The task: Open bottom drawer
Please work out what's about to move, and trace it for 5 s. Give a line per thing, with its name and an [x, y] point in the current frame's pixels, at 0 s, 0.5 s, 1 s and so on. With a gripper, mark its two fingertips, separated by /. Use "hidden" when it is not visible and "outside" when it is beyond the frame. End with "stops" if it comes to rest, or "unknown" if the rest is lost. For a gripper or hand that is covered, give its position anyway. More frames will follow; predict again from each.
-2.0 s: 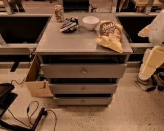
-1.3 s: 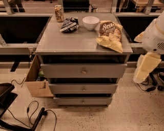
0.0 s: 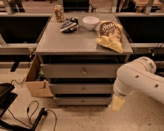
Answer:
robot gripper with yellow fingers: [115, 110]/[114, 86] [114, 111]/[114, 88] [111, 114]/[111, 93] [104, 121]/[105, 99] [102, 120]/[102, 97] [101, 121]/[101, 98] [98, 121]/[98, 100] [97, 121]/[96, 101] [96, 118]/[95, 100] [95, 115]/[95, 98] [95, 113]/[95, 97]

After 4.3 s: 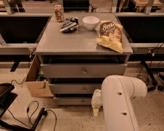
robot gripper with yellow fingers: [96, 115]/[95, 98] [95, 114]/[95, 98] [95, 112]/[95, 97] [95, 110]/[95, 97] [96, 108]/[96, 100] [96, 107]/[96, 101] [96, 106]/[96, 101] stops

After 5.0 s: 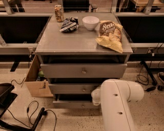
grey drawer with round knob: [83, 102] [83, 102] [83, 103] [83, 103] [83, 103] [83, 104] [83, 104] [83, 105] stops
robot gripper with yellow fingers: [96, 104]/[96, 102] [96, 105]/[96, 103] [96, 106]/[96, 103] [96, 106]/[96, 104] [97, 107]/[97, 105] [97, 108]/[97, 106] [97, 109]/[97, 107] [97, 110]/[97, 108] [97, 111]/[98, 109] [98, 112]/[98, 109] [97, 113]/[98, 110]

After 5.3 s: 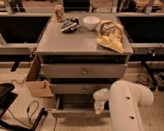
grey drawer with round knob: [83, 106] [83, 107] [83, 107] [83, 108] [83, 108] [83, 108] [83, 108] [83, 108] [83, 108] [83, 108] [83, 110]
robot gripper with yellow fingers: [97, 114]/[98, 111] [97, 115]/[98, 112] [97, 115]/[98, 113] [97, 116]/[97, 113] [97, 116]/[97, 113] [97, 119]/[98, 111] [97, 121]/[98, 109] [97, 125]/[98, 105] [97, 126]/[98, 109] [97, 125]/[98, 114] [97, 122]/[98, 118]

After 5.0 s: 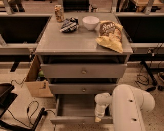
robot gripper with yellow fingers: [97, 122]/[98, 118] [97, 122]/[98, 119] [97, 123]/[98, 119] [97, 123]/[98, 119] [97, 123]/[97, 119] [97, 122]/[97, 119] [96, 122]/[97, 119] [96, 121]/[97, 119] [96, 121]/[97, 118] [96, 122]/[97, 117] [95, 127]/[97, 114]

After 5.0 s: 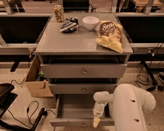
robot gripper with yellow fingers: [95, 127]/[97, 114] [95, 129]/[98, 109] [96, 130]/[98, 111] [96, 130]/[99, 116] [96, 129]/[98, 119] [97, 128]/[98, 123] [97, 128]/[98, 124] [97, 127]/[97, 124] [96, 128]/[97, 124] [96, 130]/[99, 116] [101, 130]/[103, 114]

